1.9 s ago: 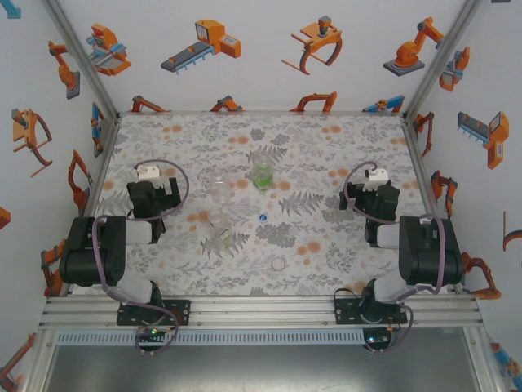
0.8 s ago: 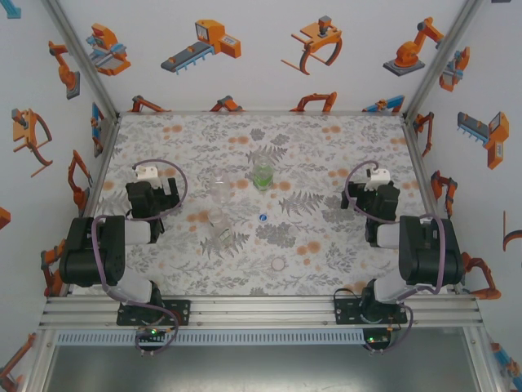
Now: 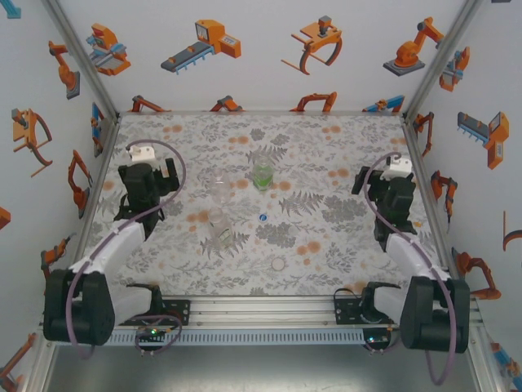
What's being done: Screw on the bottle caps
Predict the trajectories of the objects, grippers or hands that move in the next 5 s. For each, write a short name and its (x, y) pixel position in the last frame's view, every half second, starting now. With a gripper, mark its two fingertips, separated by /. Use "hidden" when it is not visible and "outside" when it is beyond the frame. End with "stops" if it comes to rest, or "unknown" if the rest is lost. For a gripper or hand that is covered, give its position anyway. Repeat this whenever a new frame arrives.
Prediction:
clear bottle with green label: (221, 229) (221, 229) (221, 229) (221, 229) (221, 229) (221, 229) (223, 229) (223, 229) (232, 212) (240, 201) (221, 200)
robot's left gripper: (140, 167)/(170, 163) (127, 166)/(159, 159) (136, 174)/(168, 173) (132, 178)/(165, 176) (132, 178)/(164, 177) (133, 179)/(165, 177) (134, 179)/(166, 178) (143, 179)/(174, 181) (173, 176)/(196, 192) (191, 183)/(205, 213) (204, 193)/(211, 227)
robot's right gripper: (363, 167)/(390, 171) (311, 178)/(328, 167) (253, 214)/(257, 191) (224, 216)/(223, 193) (212, 225)/(206, 202) (213, 235)/(207, 213) (216, 239)/(213, 219) (216, 234)/(214, 219) (222, 215)/(223, 197) (229, 203)/(231, 183) (218, 202)/(216, 181)

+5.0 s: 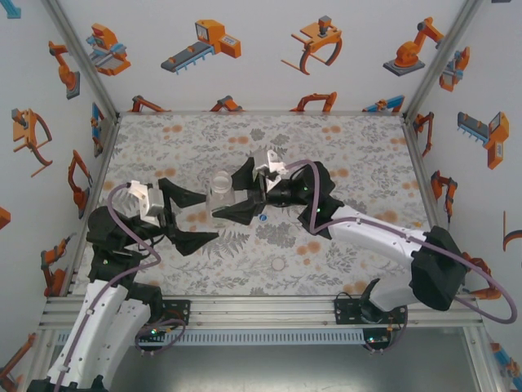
clear bottle with green label: (221, 200) (209, 208) (200, 207) (199, 207) (199, 204) (201, 198) (203, 197) stops
robot's left gripper: (204, 193)/(211, 227) (204, 195)/(212, 230) (204, 198)/(211, 229) (205, 201)/(210, 225) (206, 204)/(210, 223) (204, 198)/(210, 216) (209, 198)/(215, 217) (204, 196)/(212, 214) stops
robot's right gripper: (217, 202)/(216, 181) (206, 212)/(203, 191) (200, 210)/(198, 188) (199, 210)/(197, 189) (203, 212)/(202, 188) (237, 185)/(247, 163) (263, 203)/(279, 197) (277, 236)/(297, 233) (277, 242)/(292, 241) (270, 245)/(286, 243) (266, 250)/(283, 247)

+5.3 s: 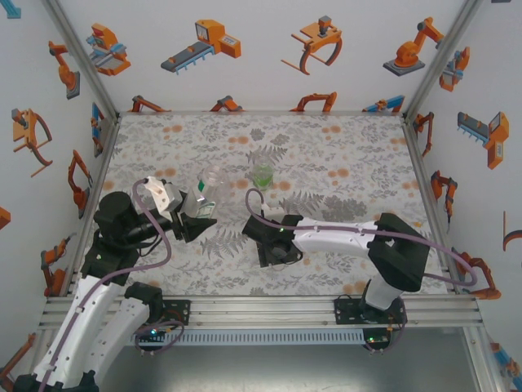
clear bottle with green label: (205, 194) (205, 194) (205, 194) (205, 194) (205, 194) (205, 193) (208, 194) (218, 204) (233, 221) (238, 233) (238, 233)
white bottle cap: hidden hidden hidden hidden hidden hidden hidden hidden (279, 222) (270, 226) (263, 229)
robot's left gripper: (206, 195)/(213, 212) (206, 195)/(214, 212) (206, 195)/(214, 212) (206, 195)/(214, 212) (206, 195)/(214, 212) (206, 195)/(214, 212) (207, 195)/(216, 210) (216, 206)/(223, 223) (227, 224)/(229, 243) (226, 232)/(228, 251) (226, 233)/(228, 252)
robot's right gripper: (265, 250)/(281, 247) (269, 252)/(284, 249) (270, 252)/(285, 250) (270, 252)/(285, 250) (271, 251)/(284, 250) (272, 251)/(284, 250) (275, 230)/(287, 228) (279, 211)/(287, 206) (277, 217)/(280, 204) (265, 226)/(265, 212) (258, 229)/(257, 215)

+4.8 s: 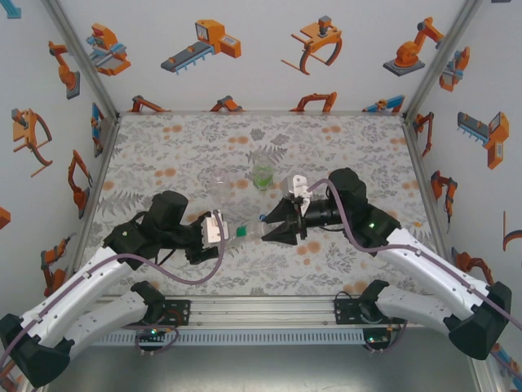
clear bottle with green label: (238, 233) (237, 234) (237, 234) (236, 233) (234, 231) (229, 227) stops
white bottle cap: (264, 229) (262, 229) (262, 229) (260, 227) (257, 225) (250, 219) (249, 217) (250, 218) (250, 218) (253, 221) (252, 222)
robot's left gripper: (226, 232)/(228, 251) (226, 234)/(227, 252) (226, 234)/(227, 252) (226, 235)/(227, 253) (223, 232)/(225, 250) (218, 228)/(222, 246) (212, 224)/(217, 242) (217, 223)/(222, 242) (218, 224)/(222, 243) stops
robot's right gripper: (260, 229)/(260, 214) (257, 228)/(257, 214) (258, 229)/(258, 215) (257, 230)/(257, 216) (255, 225)/(255, 212) (248, 206)/(251, 199) (245, 196)/(250, 198) (241, 195)/(250, 199) (252, 193)/(263, 184) (257, 221)/(258, 193) (250, 227)/(246, 199)

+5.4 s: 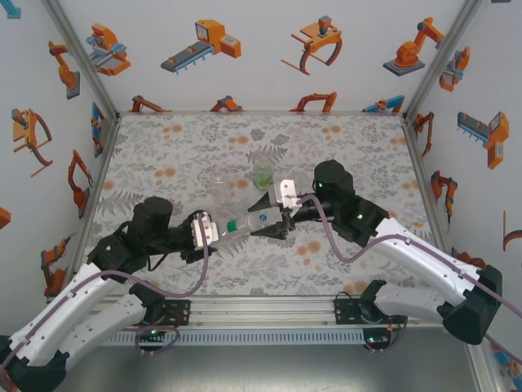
clear bottle with green label: (229, 229) (229, 229) (227, 230) (222, 228) (219, 223) (221, 229) stops
white bottle cap: (252, 222) (252, 222) (249, 223) (243, 219) (239, 213) (245, 221) stops
robot's left gripper: (220, 226)/(224, 246) (220, 227)/(223, 246) (219, 227)/(222, 247) (212, 227)/(217, 246) (208, 222)/(213, 241) (213, 226)/(218, 245) (216, 228)/(219, 248) stops
robot's right gripper: (249, 229)/(246, 208) (248, 230)/(245, 208) (246, 226)/(245, 210) (241, 212)/(243, 202) (241, 196)/(247, 197) (245, 196)/(256, 187) (250, 229)/(252, 200) (243, 239)/(239, 213) (242, 235)/(239, 213) (240, 232)/(238, 211) (240, 230)/(238, 213)

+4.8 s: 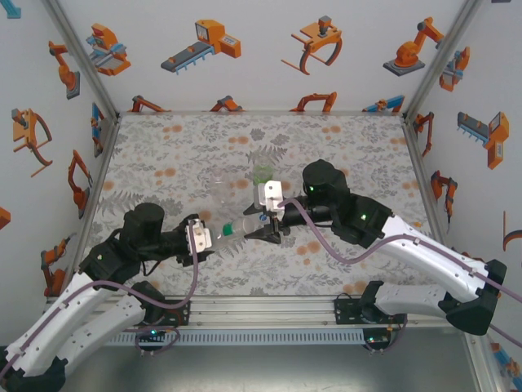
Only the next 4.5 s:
robot's right gripper: (240, 232)/(239, 211) (237, 228)/(238, 212) (239, 203)/(246, 201) (237, 196)/(248, 196) (251, 207)/(261, 189) (241, 234)/(238, 209) (239, 236)/(236, 214) (236, 229)/(235, 213) (234, 209)/(240, 202) (241, 193)/(248, 192)

